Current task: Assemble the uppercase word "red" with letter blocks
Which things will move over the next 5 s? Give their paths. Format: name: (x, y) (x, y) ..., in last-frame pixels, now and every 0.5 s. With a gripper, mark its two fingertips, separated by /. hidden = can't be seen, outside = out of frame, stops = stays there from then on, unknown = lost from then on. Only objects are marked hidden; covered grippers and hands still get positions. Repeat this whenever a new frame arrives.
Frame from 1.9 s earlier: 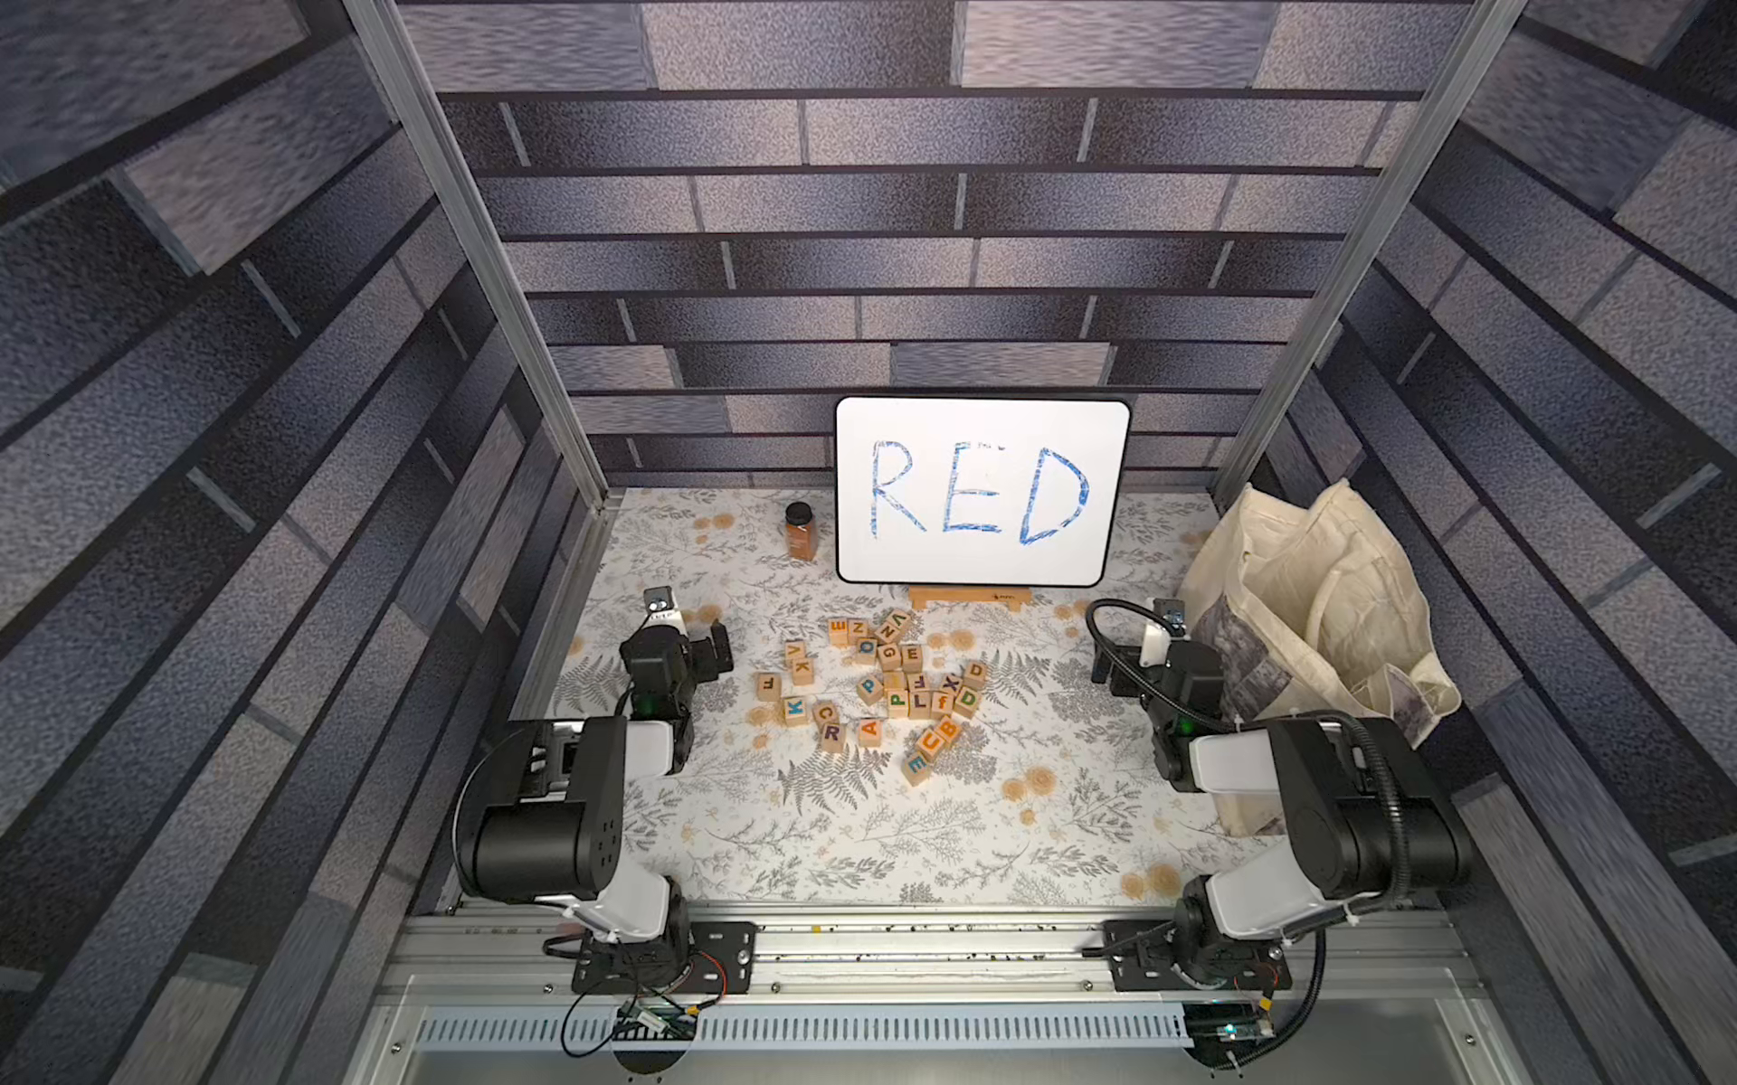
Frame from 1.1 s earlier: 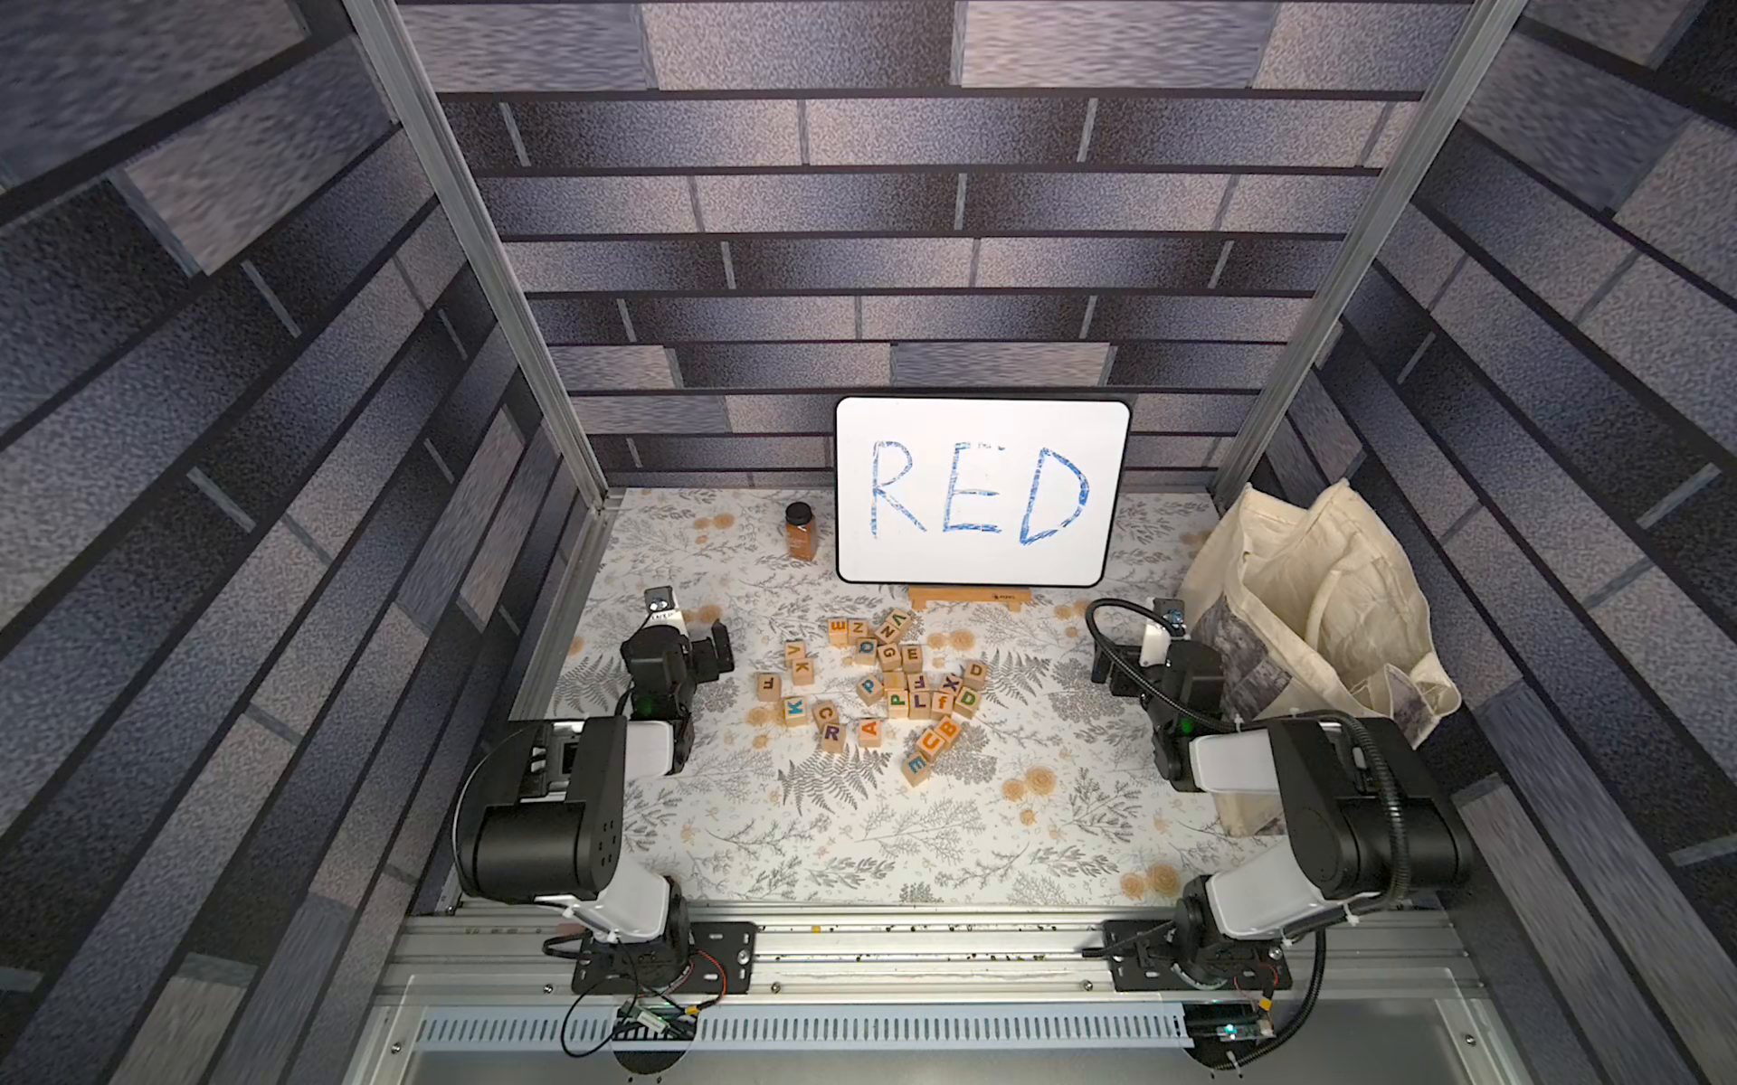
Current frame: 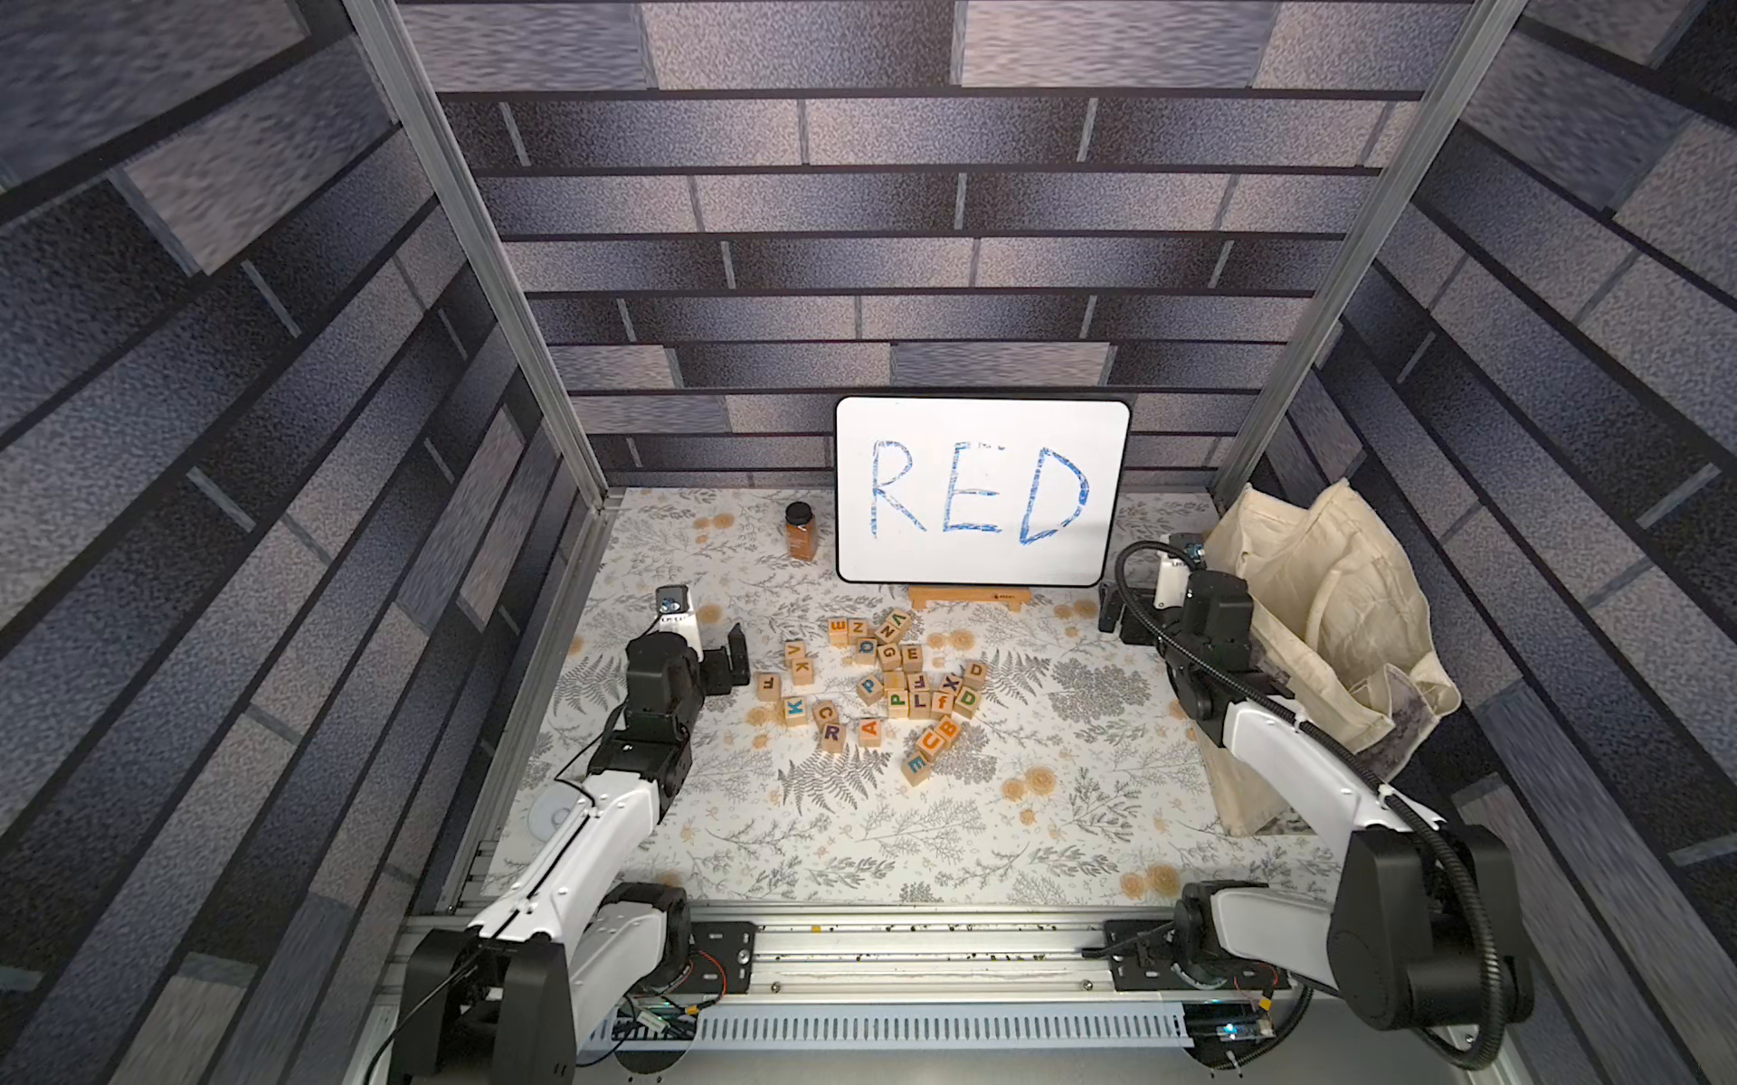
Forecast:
robot's left gripper: (667, 632)/(737, 628) (731, 635)/(802, 649) (778, 651)/(849, 667) (784, 687)/(856, 694) (785, 718)/(855, 723) (799, 728)/(868, 729) (808, 731)/(855, 731) (816, 738)/(843, 739) (822, 740)/(844, 741) (835, 753)/(858, 753) (831, 782)/(854, 783)
robot's right gripper: (1100, 586)/(1164, 590) (1065, 594)/(1127, 600) (1017, 604)/(1077, 605) (982, 644)/(1040, 641) (981, 671)/(1038, 669) (984, 704)/(1045, 701) (987, 703)/(1050, 703) (983, 707)/(1046, 707) (976, 709)/(1038, 707) (977, 745)/(1039, 739) (975, 768)/(1038, 760)

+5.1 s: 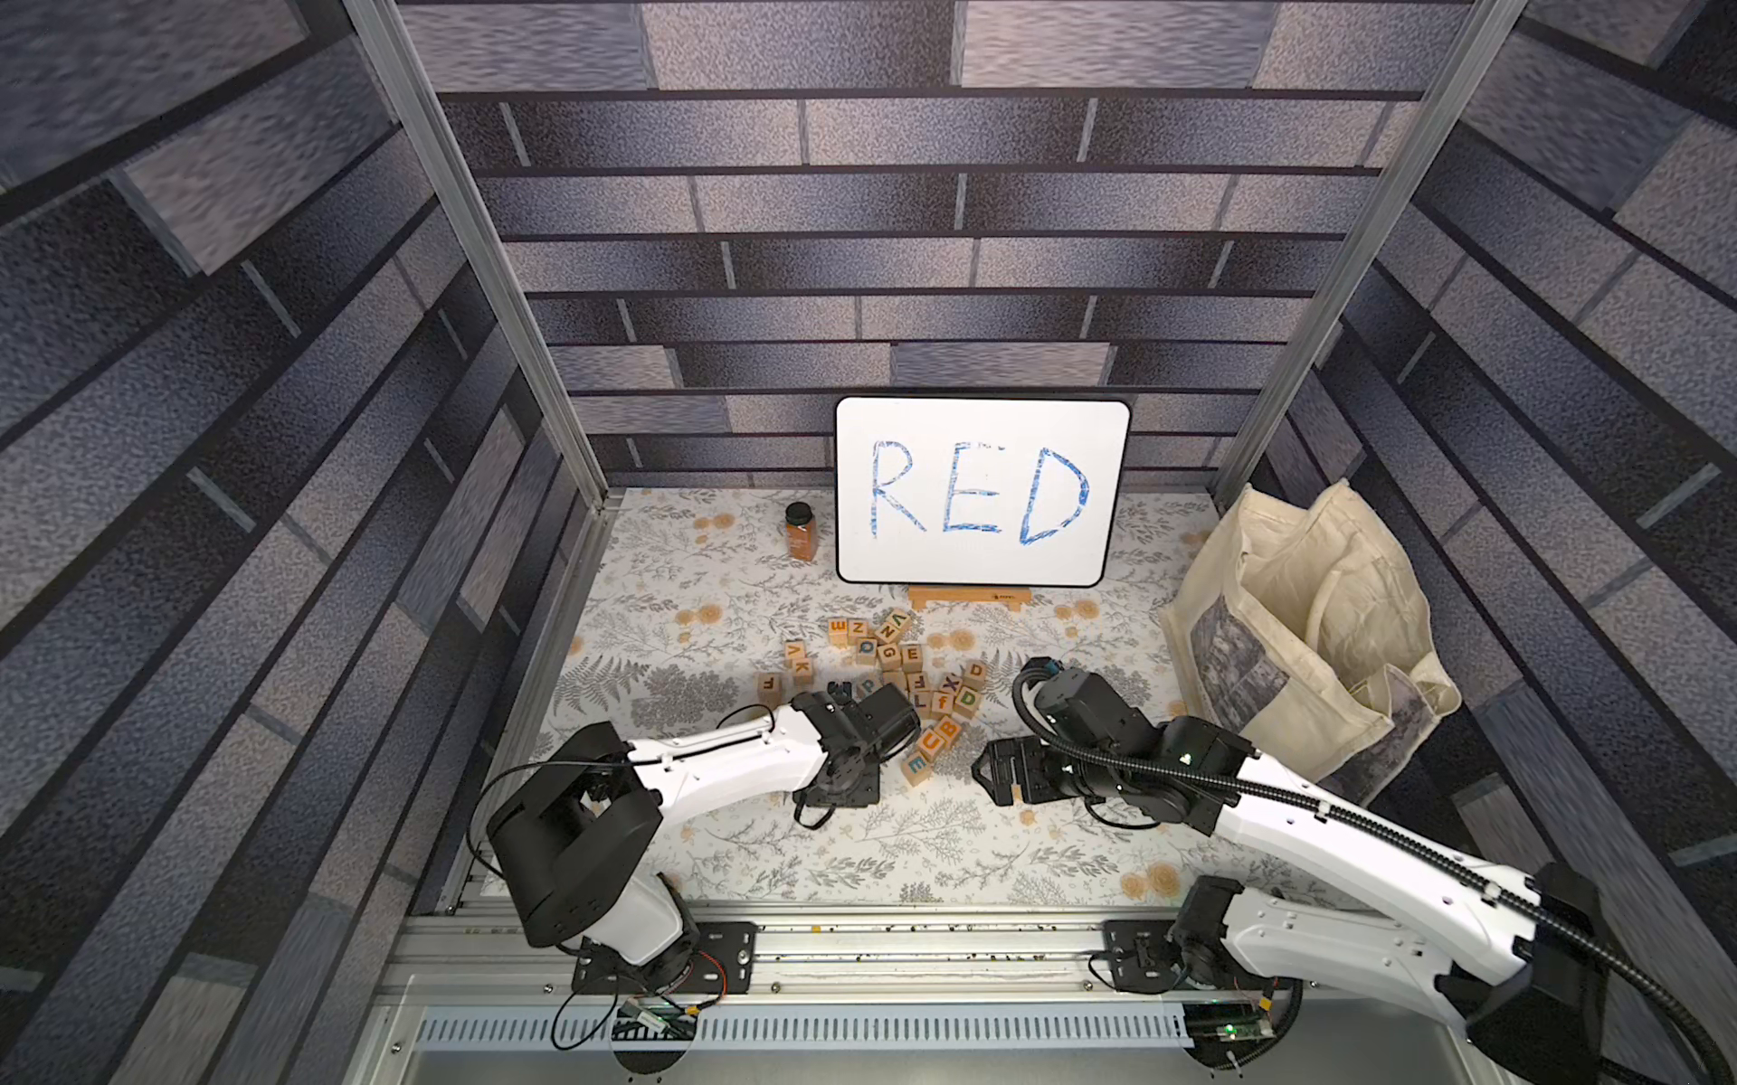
robot's left gripper: (828, 790)/(851, 790) (823, 799)/(846, 797) (812, 802)/(858, 798) (798, 777)/(871, 772) (772, 751)/(844, 741) (784, 730)/(852, 720) (806, 715)/(870, 711) (803, 705)/(867, 704) (801, 700)/(865, 695) (797, 694)/(859, 687) (794, 691)/(855, 681)
robot's right gripper: (973, 773)/(1037, 764) (967, 784)/(1031, 772) (967, 783)/(1032, 772) (963, 773)/(1030, 762) (932, 743)/(1000, 730) (918, 702)/(987, 694) (909, 674)/(968, 670) (905, 666)/(953, 663) (904, 666)/(941, 663) stops

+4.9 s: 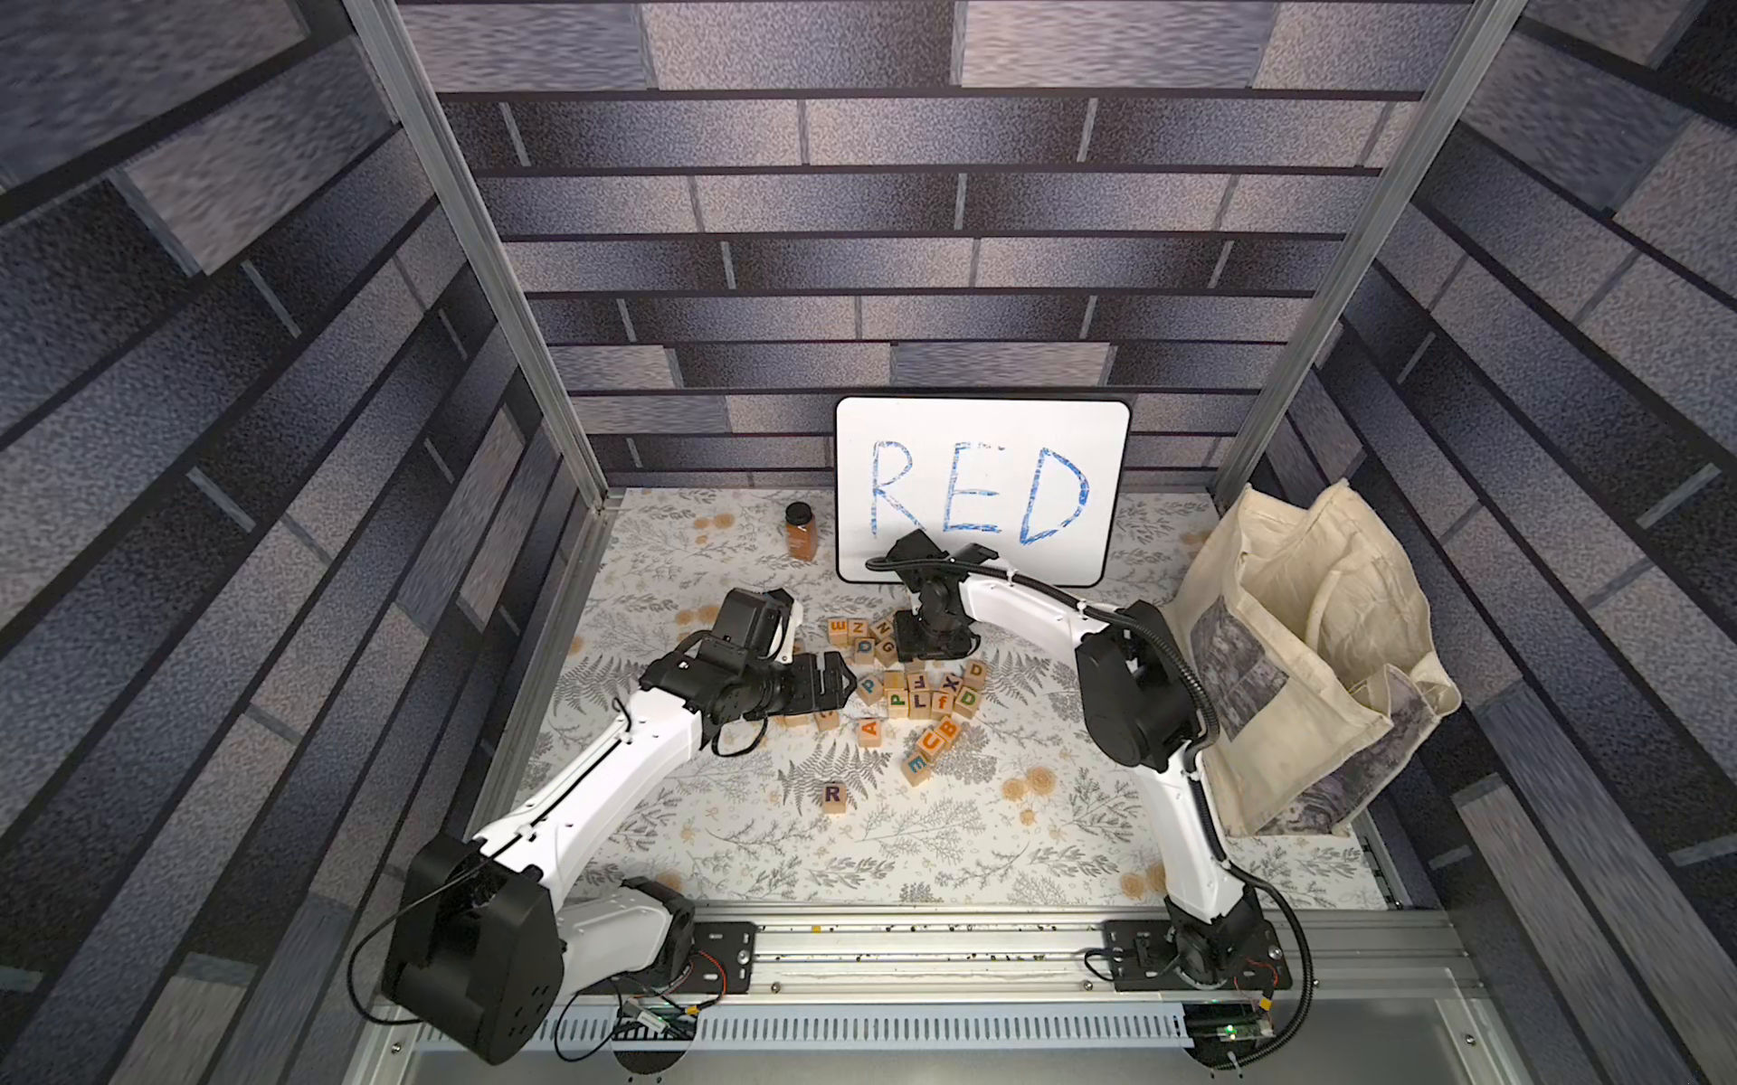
robot's left gripper: (793, 693)/(854, 683) (796, 687)/(856, 676) (798, 685)/(858, 675) (805, 692)/(864, 686) (812, 716)/(874, 715) (805, 748)/(869, 750) (800, 772)/(867, 777) (802, 797)/(871, 808) (793, 816)/(865, 832) (765, 815)/(836, 827) (748, 818)/(819, 827)
robot's right gripper: (904, 657)/(937, 655) (914, 651)/(932, 649) (923, 649)/(942, 649) (940, 655)/(959, 656) (937, 673)/(957, 675) (930, 705)/(951, 707) (925, 725)/(946, 726) (914, 759)/(935, 760) (893, 772)/(914, 772) (879, 782)/(900, 782) (862, 793)/(883, 792)

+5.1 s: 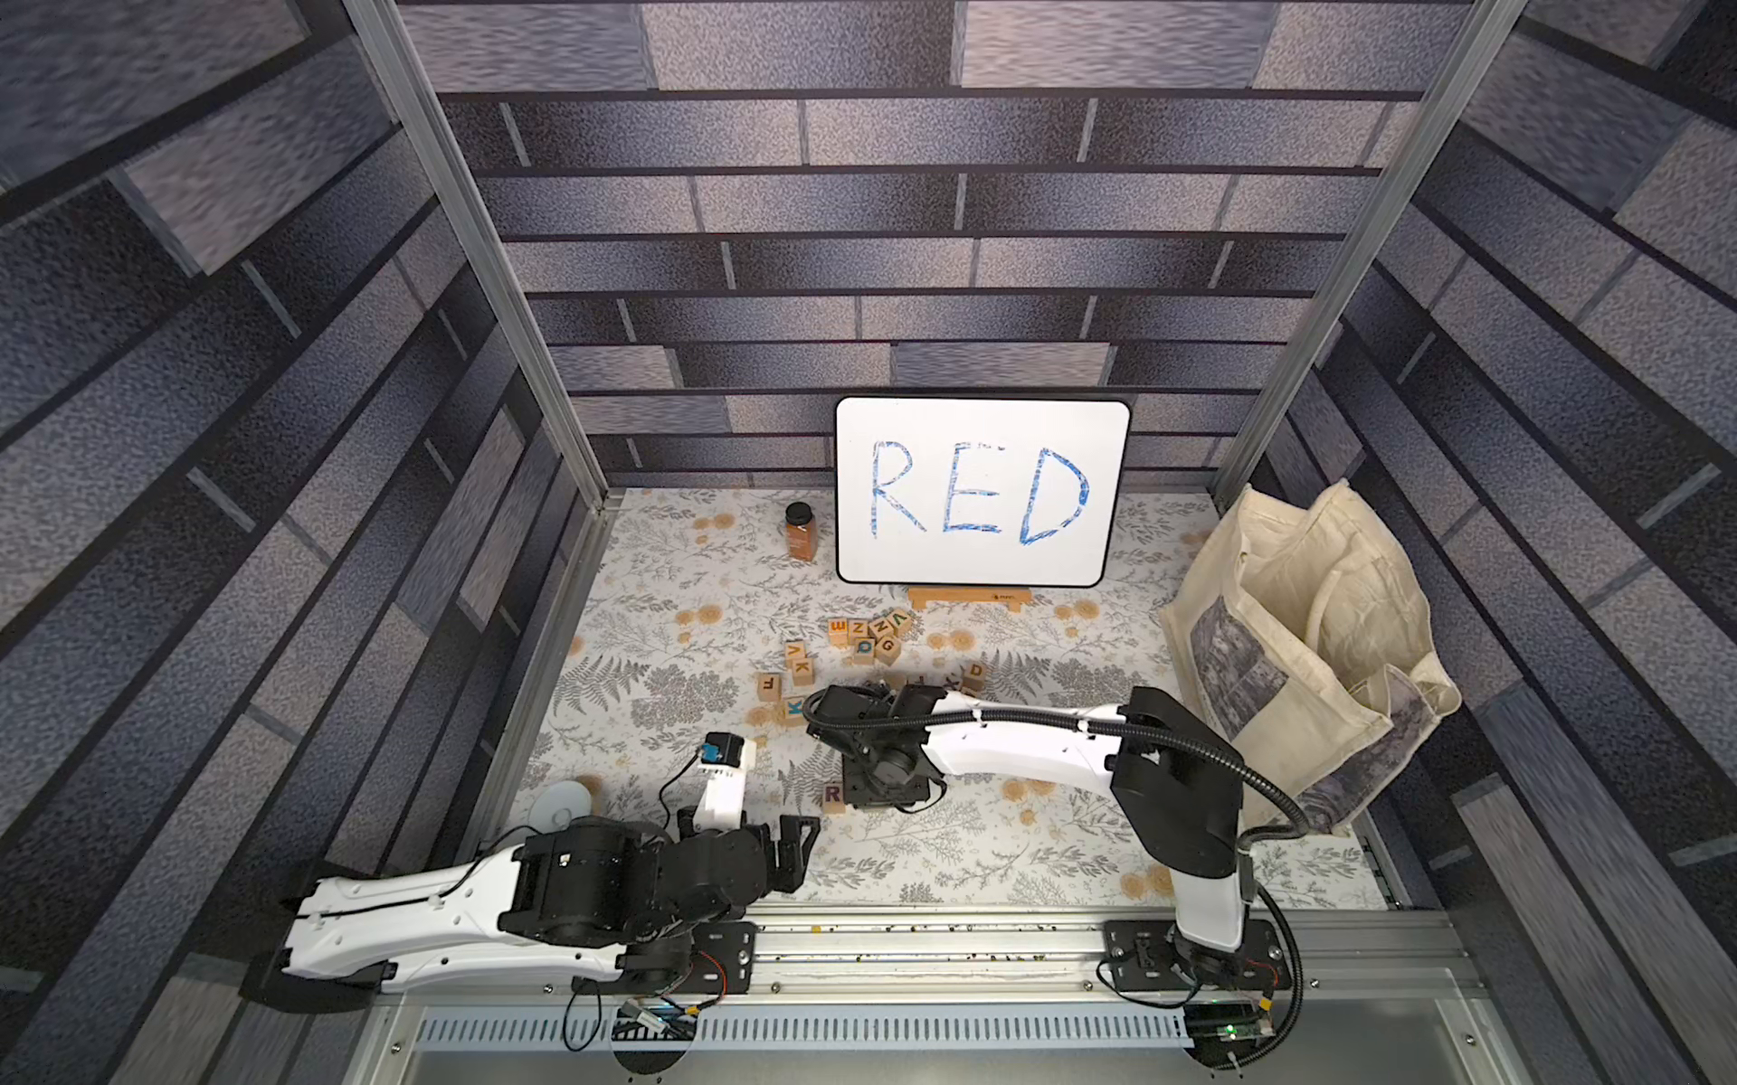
robot's left gripper: (746, 819)/(818, 828) (746, 819)/(817, 828) (744, 820)/(816, 828) (744, 820)/(815, 828) (744, 820)/(815, 828) (744, 819)/(816, 827) (750, 815)/(820, 823) (749, 799)/(820, 804) (767, 791)/(836, 795) (785, 780)/(853, 784) (802, 758)/(867, 761)
robot's right gripper: (861, 796)/(882, 795) (858, 801)/(878, 801) (852, 799)/(872, 799) (851, 798)/(879, 798) (851, 793)/(881, 793) (850, 785)/(887, 784) (846, 775)/(901, 772) (844, 760)/(916, 756) (865, 731)/(937, 734) (888, 707)/(959, 717) (916, 690)/(984, 705)

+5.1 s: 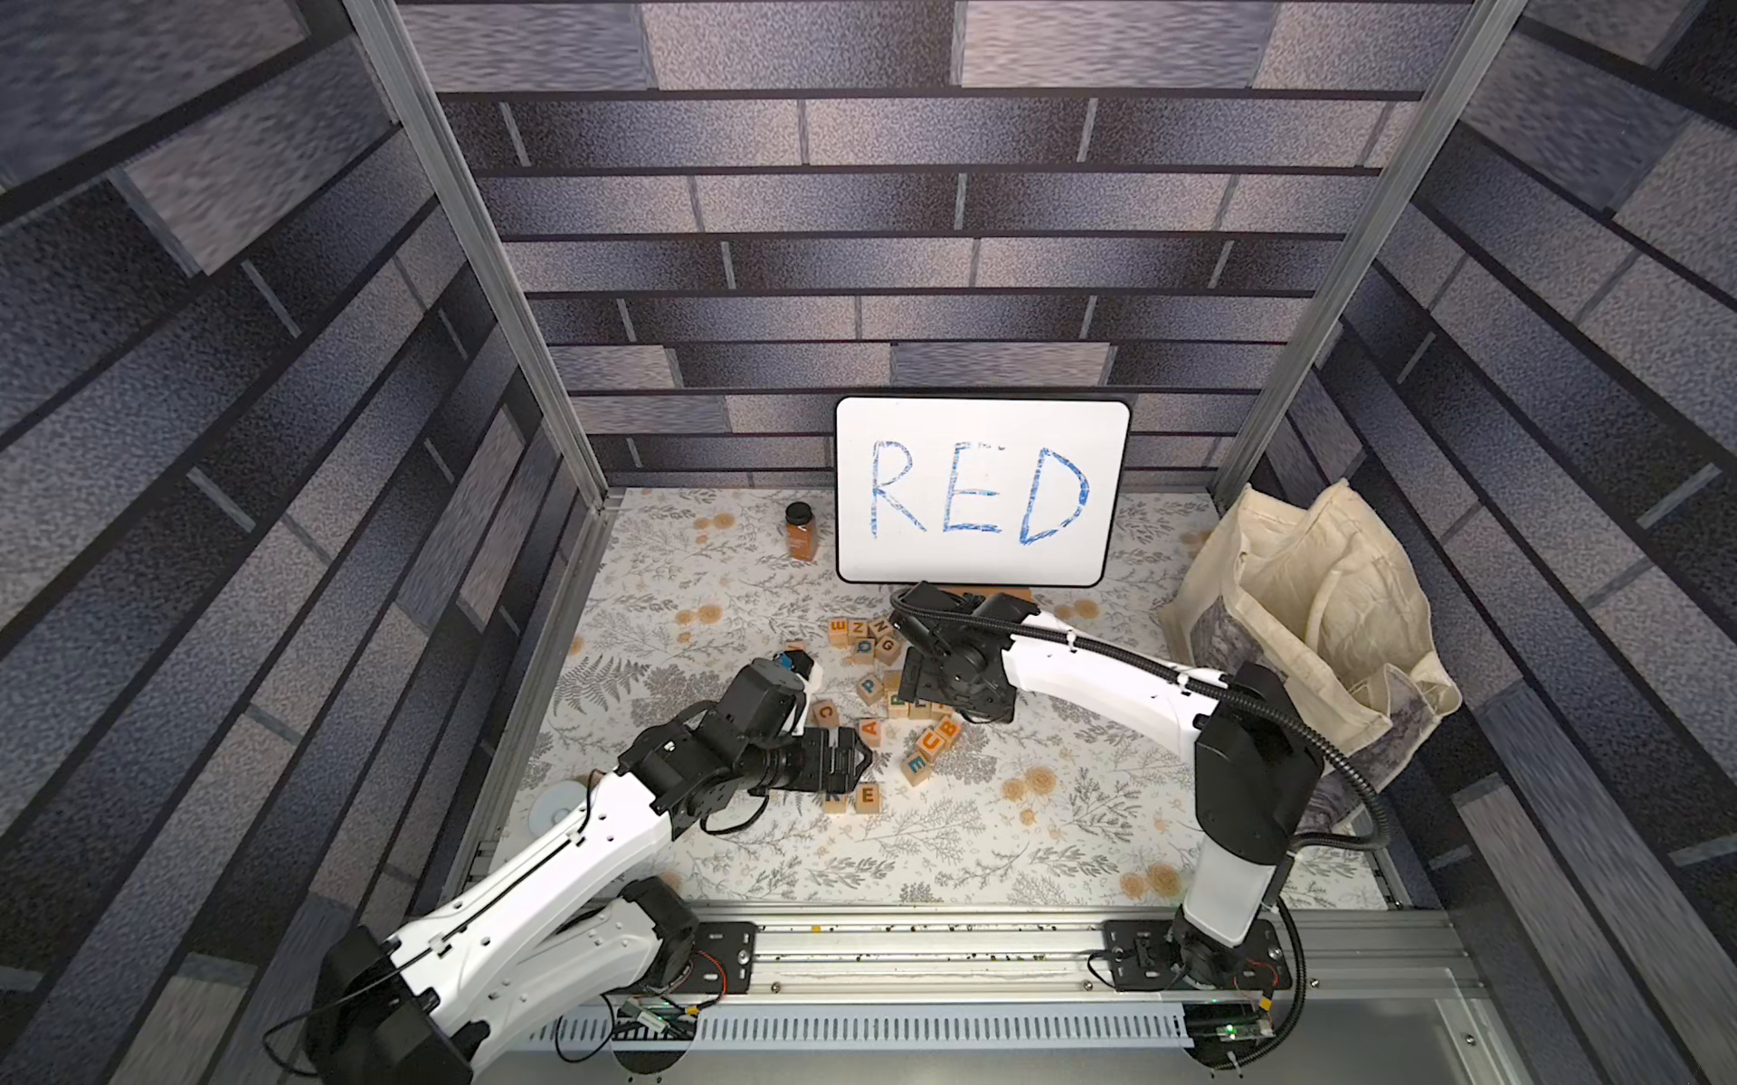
robot's left gripper: (805, 756)/(869, 758) (823, 735)/(886, 738) (830, 722)/(891, 722) (836, 711)/(897, 710) stops
robot's right gripper: (919, 688)/(986, 704) (940, 681)/(1000, 697) (956, 688)/(998, 700) (962, 693)/(992, 702) (958, 695)/(991, 706) (957, 695)/(989, 706) (957, 696)/(986, 705) (958, 696)/(980, 702) (961, 695)/(980, 701) (970, 714)/(999, 720) (975, 704)/(1005, 707)

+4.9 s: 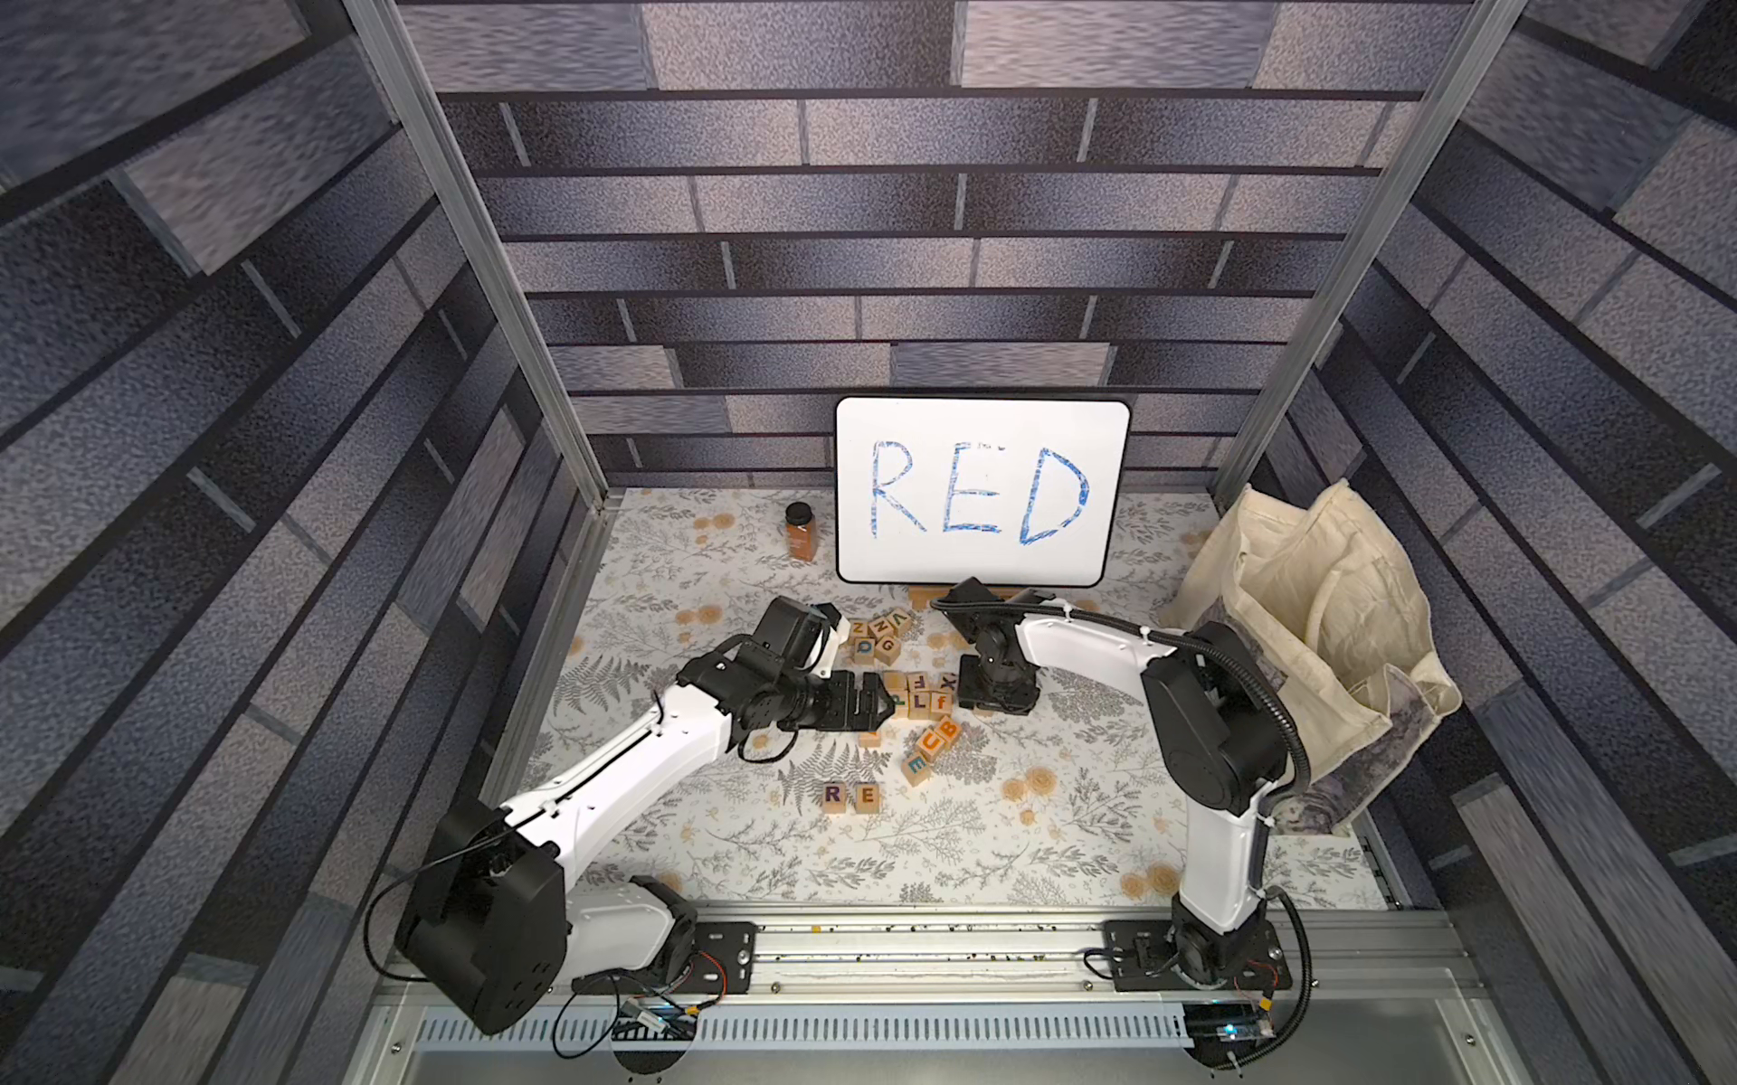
robot's left gripper: (832, 709)/(892, 708) (833, 709)/(893, 707) (843, 715)/(903, 716) (852, 727)/(915, 732) (854, 746)/(919, 756) (855, 766)/(922, 780) (847, 787)/(916, 803) (829, 806)/(898, 826) (800, 815)/(869, 832) (771, 819)/(839, 832) (752, 821)/(821, 830)
robot's right gripper: (973, 705)/(1006, 709) (981, 702)/(999, 703) (984, 692)/(1003, 694) (996, 699)/(1016, 701) (993, 713)/(1013, 715) (981, 722)/(1002, 724) (972, 744)/(993, 746) (963, 771)/(984, 773) (946, 783)/(968, 785) (909, 796)/(931, 796) (900, 810)/(921, 809)

